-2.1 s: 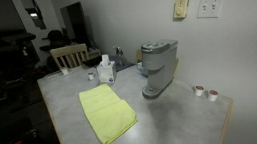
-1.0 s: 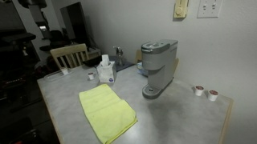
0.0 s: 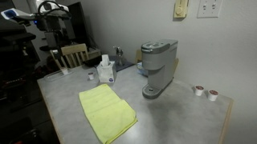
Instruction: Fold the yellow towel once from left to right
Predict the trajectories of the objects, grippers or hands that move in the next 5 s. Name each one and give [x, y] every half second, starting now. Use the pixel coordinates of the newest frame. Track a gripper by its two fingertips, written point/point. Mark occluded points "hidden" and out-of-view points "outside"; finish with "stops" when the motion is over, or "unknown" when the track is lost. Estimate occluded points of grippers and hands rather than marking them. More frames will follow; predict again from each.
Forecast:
gripper: [60, 58]/[61, 56] [62, 64]/[62, 61] [71, 64]/[71, 59] [81, 73]/[79, 68] [84, 76]/[82, 70] [85, 79]/[83, 74] [91, 83]/[88, 78] [93, 86]/[90, 82] [92, 90]/[88, 85] [91, 92]/[87, 87] [91, 92]/[87, 88]

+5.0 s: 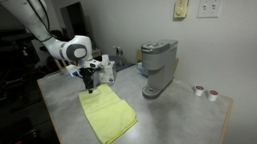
yellow towel: [106, 111] [106, 110] [103, 108] [100, 106] [99, 104] [100, 104] [100, 104] [100, 105] [100, 106] [101, 107] [104, 109]
gripper: [91, 92]/[87, 88] [90, 93]/[88, 90] [89, 91]/[88, 91] [82, 90]/[82, 89] [83, 90]/[83, 89] [84, 88]/[83, 88] [83, 87]/[83, 87] [81, 93]/[81, 93] [84, 97]/[83, 97] [88, 94]/[87, 93] [96, 93]/[95, 93]

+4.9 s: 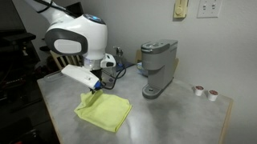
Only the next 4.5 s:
yellow towel: [103, 108] [106, 110] [107, 110] [108, 109] [108, 109] [108, 110] [108, 111] [108, 112] [108, 115] [108, 115]
gripper: [93, 93]/[93, 93] [101, 95]/[100, 94] [103, 96]/[102, 95] [106, 93]/[106, 92] [107, 94]/[107, 94] [103, 100]/[102, 100] [106, 100]/[105, 100] [108, 100]/[103, 98] [110, 99]/[97, 94] [110, 99]/[95, 92]

